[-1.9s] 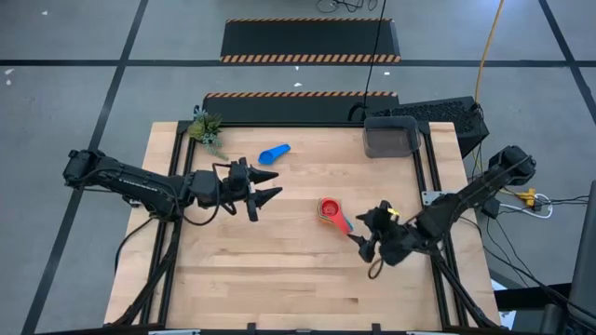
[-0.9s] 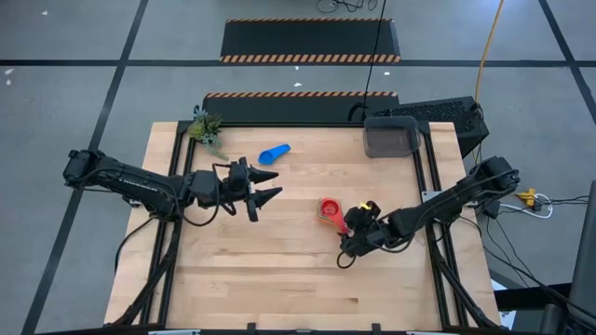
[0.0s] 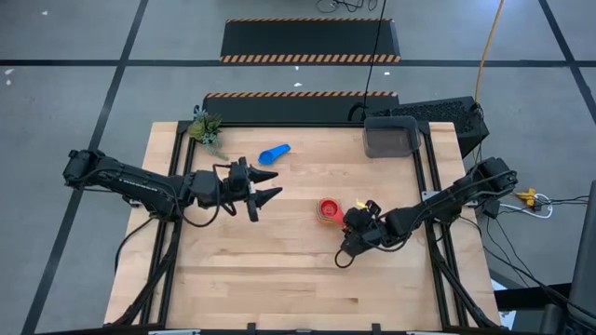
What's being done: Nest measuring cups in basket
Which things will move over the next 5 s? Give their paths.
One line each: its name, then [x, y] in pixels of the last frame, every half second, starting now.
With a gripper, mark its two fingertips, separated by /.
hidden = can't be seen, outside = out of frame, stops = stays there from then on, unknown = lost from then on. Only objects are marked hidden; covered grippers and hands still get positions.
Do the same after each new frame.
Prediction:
blue measuring cup: [273, 154] [273, 154] [273, 154] [273, 154] [273, 154] [273, 154] [273, 154] [273, 154] [273, 154] [275, 152] [285, 162]
robot's left gripper: [279, 175]/[283, 189] [272, 162]/[281, 173] [268, 161]/[277, 172] [263, 165]/[271, 177] [258, 164]/[263, 175] [254, 165]/[258, 176] [253, 162]/[257, 173] [258, 156]/[259, 168] [260, 152]/[259, 164] [261, 159]/[261, 160] [269, 159]/[269, 160]
robot's right gripper: [342, 229]/[348, 220] [342, 230]/[350, 213] [348, 225]/[353, 205] stops

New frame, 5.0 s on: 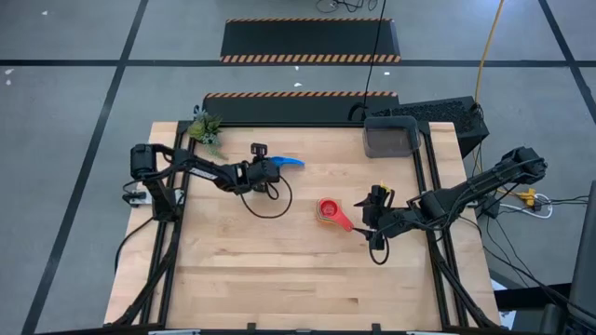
blue measuring cup: [285, 162] [297, 166] [303, 174] [304, 191] [304, 200] [304, 207] [313, 213] [316, 214] stops
robot's left gripper: [269, 159]/[269, 160] [284, 162]/[284, 163] [288, 168]/[288, 168] [290, 185]/[290, 186] [293, 196]/[293, 196] [290, 201]/[290, 202] [297, 206]/[297, 206] [304, 206]/[304, 206] stops
robot's right gripper: [353, 226]/[355, 205] [350, 225]/[353, 204] [359, 221]/[363, 198] [361, 220]/[365, 197] [348, 224]/[355, 202] [335, 228]/[344, 209] [333, 227]/[341, 210] [334, 224]/[339, 214] stops

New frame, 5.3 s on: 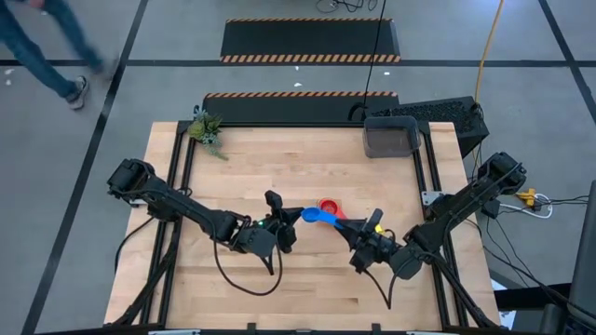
blue measuring cup: [320, 217] [320, 218] [320, 219] [322, 218] [330, 219] [341, 227] [343, 232] [343, 227] [342, 220] [341, 209] [339, 207]
robot's left gripper: [304, 208]/[304, 209] [304, 208]/[304, 209] [304, 210]/[304, 210] [303, 208]/[304, 213] [289, 199]/[295, 213] [285, 196]/[291, 208] [285, 193]/[291, 204] [287, 190]/[293, 201] stops
robot's right gripper: [335, 223]/[336, 220] [335, 224]/[336, 221] [335, 224]/[336, 222] [335, 223]/[335, 223] [344, 227]/[344, 227] [360, 238]/[360, 238] [361, 242]/[361, 242] [359, 234]/[359, 234] [359, 225]/[359, 225] [354, 215]/[354, 215] [352, 212]/[352, 212]

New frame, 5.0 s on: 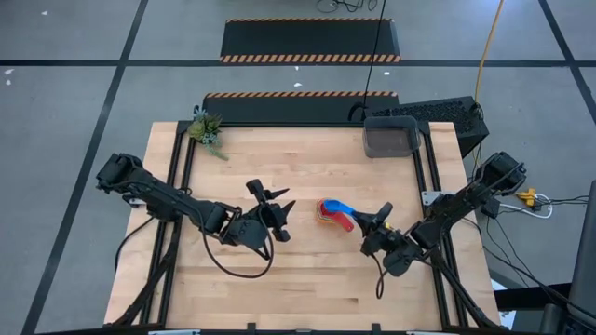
blue measuring cup: [339, 207] [341, 205] [338, 209] [337, 211] [336, 211] [334, 213] [331, 215] [330, 216] [329, 218] [332, 215] [334, 213]
stack of nested measuring cups with red cup: [332, 213] [332, 213] [332, 213] [332, 213] [332, 213] [328, 214] [323, 217] [321, 220] stops
robot's left gripper: [290, 188]/[295, 200] [290, 188]/[295, 200] [290, 188]/[295, 199] [290, 187]/[296, 198] [291, 189]/[297, 200] [291, 188]/[297, 199] [293, 188]/[299, 199] [295, 188]/[300, 199] [306, 230]/[308, 239] [326, 271]/[326, 272] [329, 270]/[329, 271]
robot's right gripper: [352, 212]/[352, 212] [354, 210]/[354, 210] [351, 212]/[351, 212] [350, 217]/[351, 213] [348, 224]/[349, 217] [347, 224]/[349, 218] [348, 219]/[348, 219] [347, 219]/[347, 219] [347, 219]/[347, 219] [353, 216]/[353, 216] [357, 214]/[357, 214]

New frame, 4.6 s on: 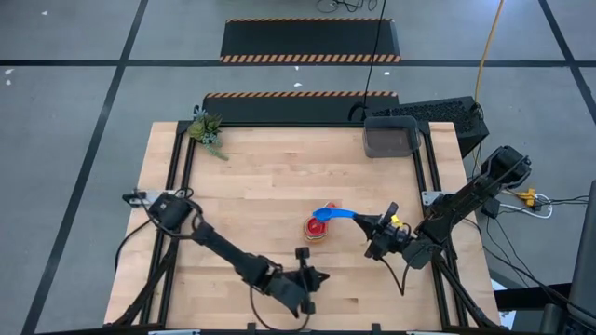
blue measuring cup: [332, 214] [335, 213] [337, 213] [338, 211] [338, 211] [338, 211] [336, 210] [334, 209] [333, 206] stops
stack of nested measuring cups with red cup: [319, 223] [319, 223] [319, 223] [319, 223] [319, 223] [319, 221] [323, 218] [326, 215] stops
robot's left gripper: [329, 275]/[329, 275] [328, 268]/[328, 268] [327, 259]/[327, 260] [323, 253]/[323, 255] [314, 244]/[315, 246] [308, 236]/[309, 237] [305, 218]/[306, 219] [299, 201]/[300, 202] [293, 196]/[294, 197] stops

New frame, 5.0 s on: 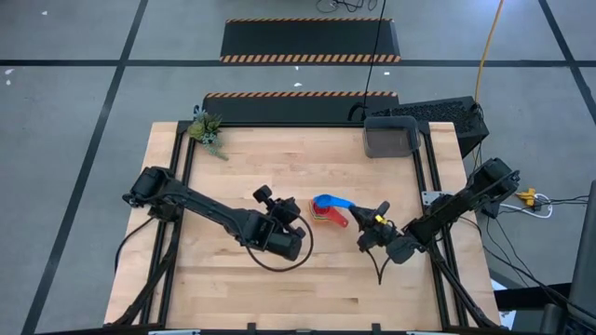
robot's left gripper: [293, 197]/[294, 198] [293, 199]/[294, 200] [293, 199]/[294, 200] [293, 200]/[294, 201] [293, 202]/[294, 204] [293, 202]/[294, 204] [307, 222]/[308, 223] [332, 242]/[332, 244] [337, 229]/[337, 231] [336, 225]/[336, 226] [336, 222]/[336, 224]
robot's right gripper: [349, 207]/[349, 207] [346, 207]/[346, 207] [346, 208]/[347, 206] [346, 214]/[348, 210] [344, 222]/[345, 216] [343, 224]/[344, 218] [349, 209]/[351, 201] [344, 208]/[346, 200] [345, 211]/[346, 204] stops

